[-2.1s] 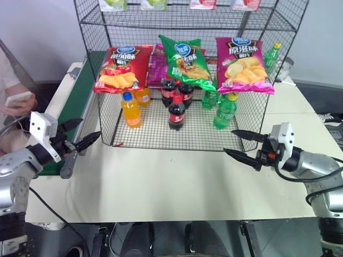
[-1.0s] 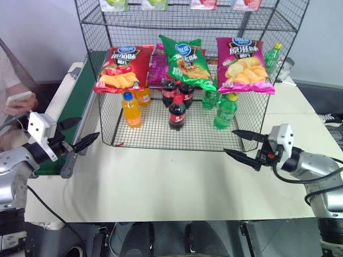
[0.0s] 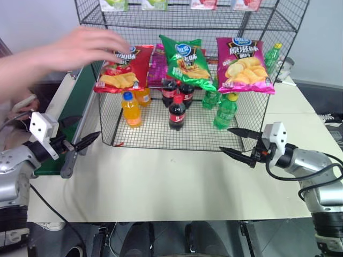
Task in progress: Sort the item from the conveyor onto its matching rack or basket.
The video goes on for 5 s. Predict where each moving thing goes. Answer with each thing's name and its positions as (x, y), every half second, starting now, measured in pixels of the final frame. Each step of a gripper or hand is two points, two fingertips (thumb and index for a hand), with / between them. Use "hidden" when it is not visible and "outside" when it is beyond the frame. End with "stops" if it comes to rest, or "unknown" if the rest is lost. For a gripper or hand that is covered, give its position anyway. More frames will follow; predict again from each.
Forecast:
green chip bag: (188, 63) (167, 70) (128, 70) (99, 51) (70, 32) (75, 21) (83, 39) (92, 58) (93, 64) (90, 68) (88, 72)
left gripper: (83, 116)/(101, 132) (85, 112)/(103, 127) (92, 110)/(107, 126) (94, 111)/(109, 127) (97, 112)/(111, 127) (98, 120)/(111, 134) (95, 122)/(109, 137) (92, 125)/(108, 140) (89, 126)/(105, 141) (87, 128)/(102, 142) (84, 129)/(100, 144)
right gripper: (227, 130)/(219, 148) (231, 131)/(222, 149) (235, 134)/(227, 152) (235, 130)/(226, 147) (236, 127)/(226, 142) (235, 125)/(225, 141) (232, 124)/(223, 140) (230, 123)/(222, 140) (229, 123)/(221, 140) stops
hand on the right: (110, 58)/(131, 50) (143, 55)/(159, 54) (128, 46)/(139, 56) (95, 26)/(103, 34) (62, 6)/(68, 13) outside outside (101, 63)/(114, 71) (80, 65)/(90, 73) (45, 69)/(51, 77) (10, 73)/(12, 81)
hand on the left: (34, 97)/(19, 109) (37, 101)/(21, 111) (40, 97)/(26, 109) (35, 100)/(21, 113) (30, 103)/(15, 117) (30, 104)/(15, 117) (31, 105)/(16, 117) (31, 106)/(17, 117) (32, 104)/(17, 116) (32, 102)/(17, 115) (33, 100)/(17, 114)

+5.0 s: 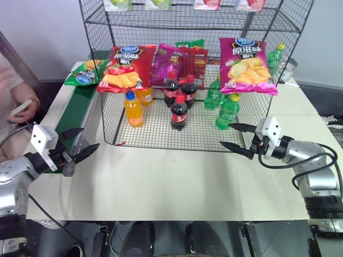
green chip bag: (88, 72) (80, 86) (73, 97) (66, 112) (59, 131) (51, 149) (48, 157) (49, 153) (62, 151) (132, 144) (152, 144)
left gripper: (84, 129)/(100, 144) (60, 135)/(82, 152) (20, 141)/(44, 166) (13, 155)/(34, 179) (13, 161)/(34, 180) (23, 159)/(42, 177) (30, 157)/(43, 172) (37, 161)/(44, 163) (56, 158)/(61, 162) (116, 154)/(122, 157) (133, 152)/(138, 155)
right gripper: (228, 125)/(220, 142) (216, 126)/(211, 146) (189, 135)/(188, 160) (182, 139)/(183, 164) (181, 140)/(181, 166) (182, 140)/(182, 165) (182, 139)/(182, 165) (183, 138)/(182, 163) (186, 137)/(186, 160) (193, 140)/(202, 156) (188, 144)/(194, 159)
hand on the left: (33, 100)/(17, 114) (33, 99)/(16, 111) (29, 100)/(13, 113) (24, 96)/(10, 107) (27, 96)/(12, 107) (22, 97)/(6, 108) (21, 97)/(6, 108) (21, 97)/(6, 108) (21, 98)/(6, 109) (29, 96)/(14, 106) (30, 97)/(15, 108)

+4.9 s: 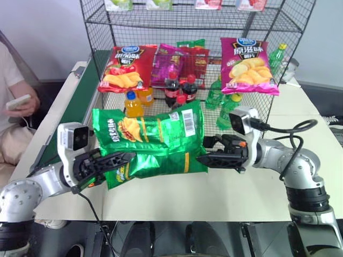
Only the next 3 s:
green chip bag: (150, 143) (160, 149) (169, 149) (186, 114) (200, 70) (199, 58) (186, 60)
left gripper: (131, 152)/(136, 155) (138, 154)/(143, 157) (134, 150)/(143, 157) (115, 134)/(121, 146) (112, 125)/(123, 139) (114, 126)/(128, 139) (117, 126)/(131, 140)
right gripper: (189, 142)/(196, 158) (184, 152)/(185, 161) (180, 158)/(178, 161) (196, 125)/(196, 127) (211, 83)/(213, 81) (210, 69)/(213, 66) (193, 61)/(204, 52)
hand on the left: (31, 96)/(16, 108) (28, 97)/(14, 108) (27, 98)/(12, 109) (26, 97)/(12, 108) (24, 97)/(10, 109) (23, 97)/(8, 109) (19, 99)/(5, 111)

